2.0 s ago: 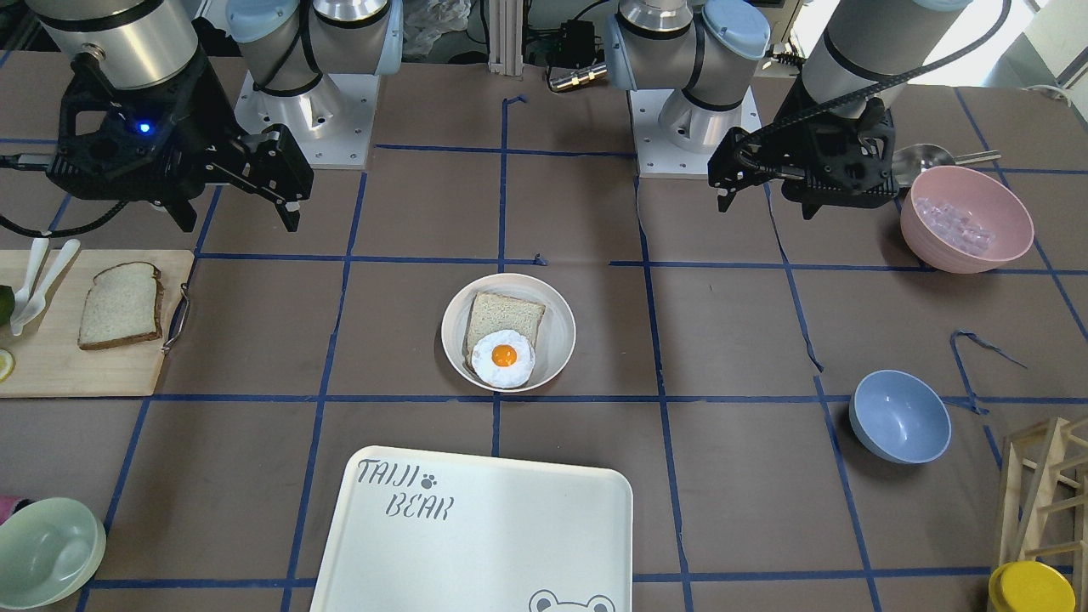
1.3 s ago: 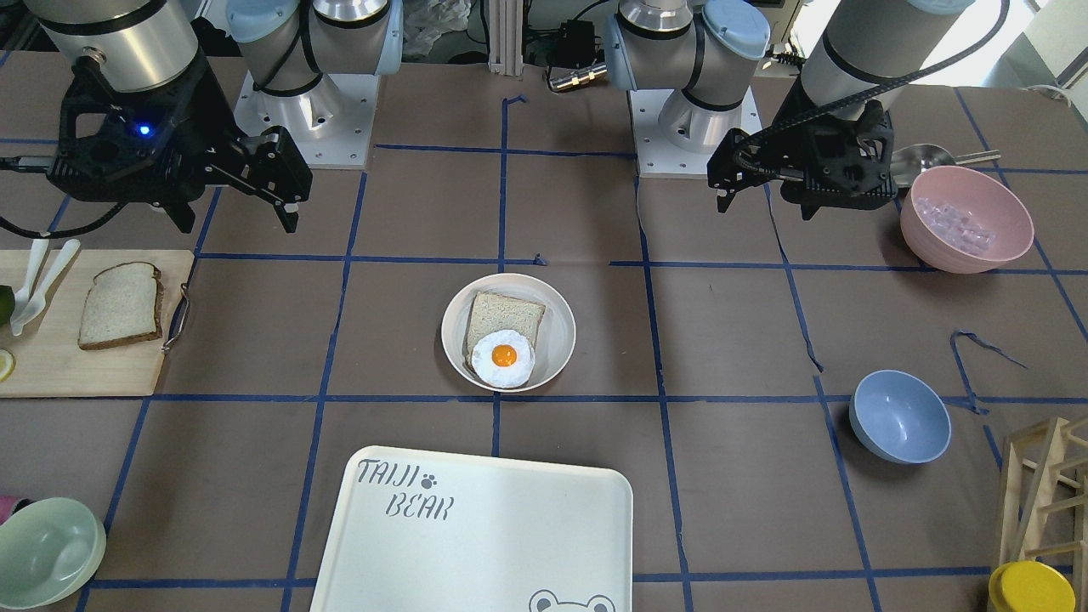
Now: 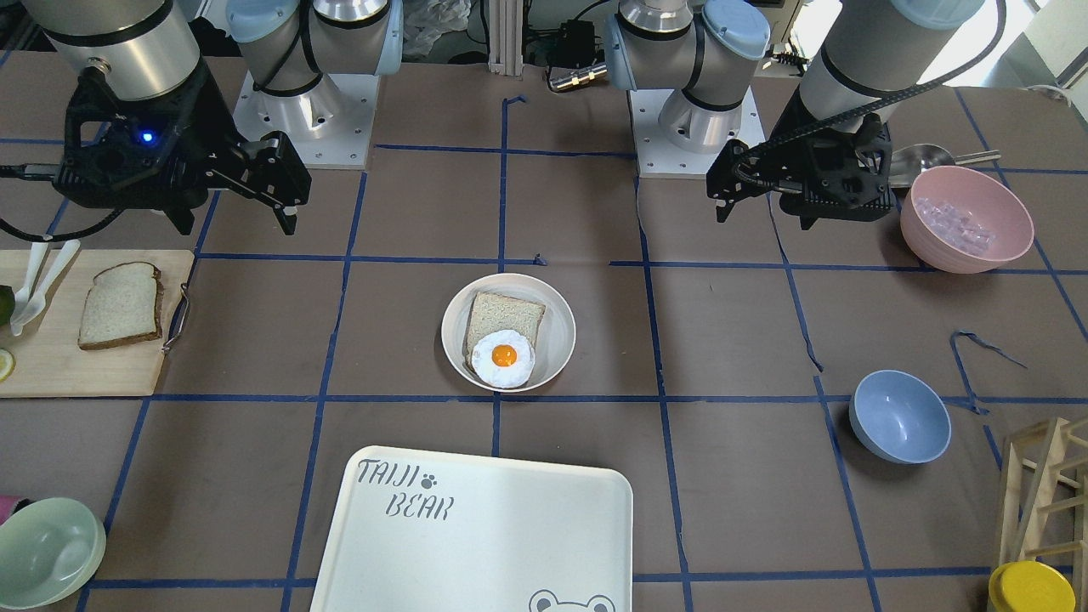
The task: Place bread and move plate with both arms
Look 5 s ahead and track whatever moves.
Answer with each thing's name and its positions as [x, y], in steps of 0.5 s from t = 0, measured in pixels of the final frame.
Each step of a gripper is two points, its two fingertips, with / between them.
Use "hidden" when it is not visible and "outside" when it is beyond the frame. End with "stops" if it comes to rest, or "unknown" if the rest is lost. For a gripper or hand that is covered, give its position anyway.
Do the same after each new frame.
plain bread slice: [121, 304] [121, 304] [121, 304] [121, 304] [121, 304] [121, 304] [118, 307] [114, 310] [97, 322] [115, 328] [195, 324]
robot's right gripper: [288, 226]/[193, 226] [289, 228]/[195, 227] [259, 236]/[165, 230] [188, 267]/[102, 255] [163, 286]/[89, 279] [172, 295]/[109, 296] [167, 297]/[122, 299] [150, 298]/[143, 299] [146, 300]/[141, 300] [103, 303]/[101, 303] [108, 296]/[106, 296]

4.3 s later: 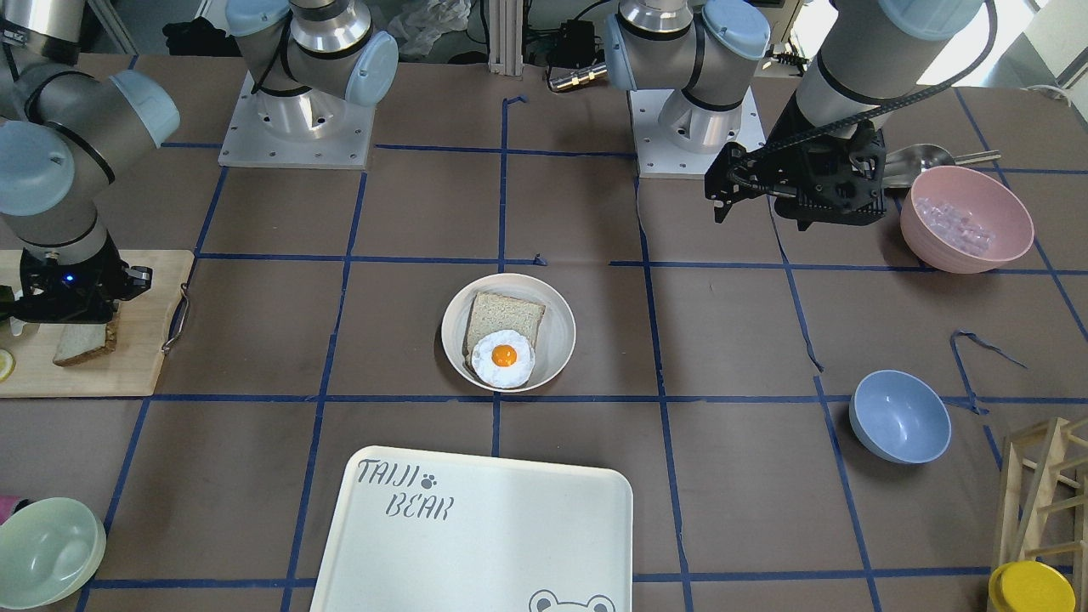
plain bread slice: [87, 330] [166, 326] [246, 322] [327, 318] [414, 321] [472, 323] [482, 322] [491, 321] stops
robot's left gripper: [795, 224]/[719, 217] [795, 224]/[720, 216] [795, 224]/[719, 217] [795, 224]/[719, 218] [795, 224]/[720, 217] [795, 224]/[720, 217] [796, 224]/[720, 217] [795, 226]/[720, 218] [808, 256]/[730, 250] [785, 292]/[712, 287] [730, 313]/[663, 307]
robot's right gripper: [116, 304]/[112, 304] [101, 299]/[99, 299] [147, 285]/[146, 285] [359, 280]/[357, 280] [476, 279]/[475, 278] [491, 290]/[490, 290] [502, 295]/[496, 294] [515, 279]/[457, 270] [389, 274]/[298, 270] [298, 256]/[199, 268] [286, 270]/[186, 281]

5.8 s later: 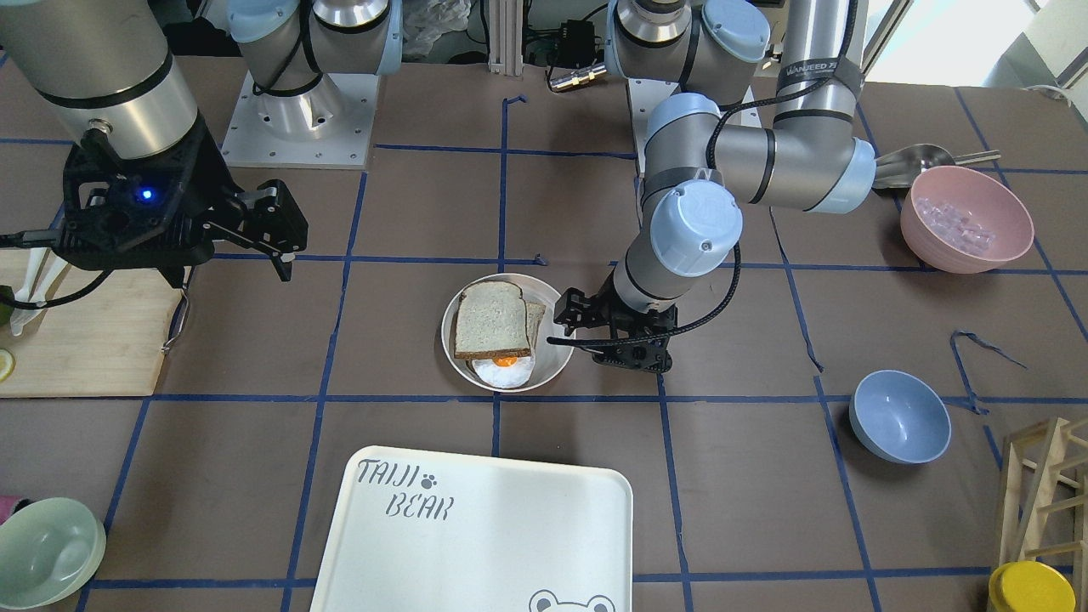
plain bread slice: [491, 321] [491, 321] [491, 321] [490, 332] [488, 342] [486, 361] [487, 449] [485, 516] [476, 546] [468, 575] [468, 575]
round white plate: [508, 332] [508, 332] [508, 332] [509, 341] [511, 351] [512, 369] [514, 453] [511, 515] [502, 543] [493, 570] [493, 570]
bread slice with egg topping: [505, 326] [505, 326] [505, 326] [506, 336] [507, 345] [508, 362] [508, 446] [505, 509] [495, 539] [486, 566] [486, 566]
fried egg: [503, 357] [503, 357] [503, 357] [504, 370] [506, 383] [507, 404] [510, 493] [509, 559] [502, 585] [495, 609] [495, 609]
robot's left gripper: [628, 339]/[571, 330] [598, 343]/[559, 335] [593, 340]/[556, 332] [575, 340]/[569, 339] [577, 352]/[573, 351] [586, 364]/[583, 363] [597, 427]/[594, 426] [590, 529]/[587, 529] [579, 566]/[576, 566] [592, 562]/[561, 565] [682, 525]/[612, 532]
robot's right gripper: [282, 273]/[183, 279] [288, 260]/[191, 264] [290, 257]/[193, 262] stops

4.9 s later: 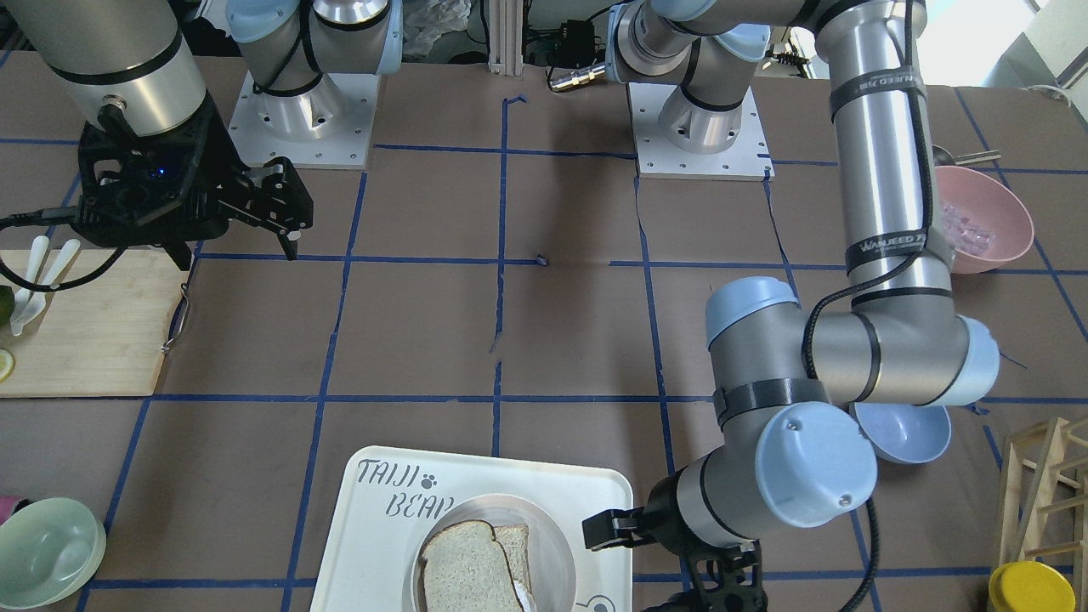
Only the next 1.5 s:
robot's left gripper: [661, 535]/[594, 542] [760, 444]/[684, 453] [786, 320]/[712, 330] [780, 253]/[709, 262]

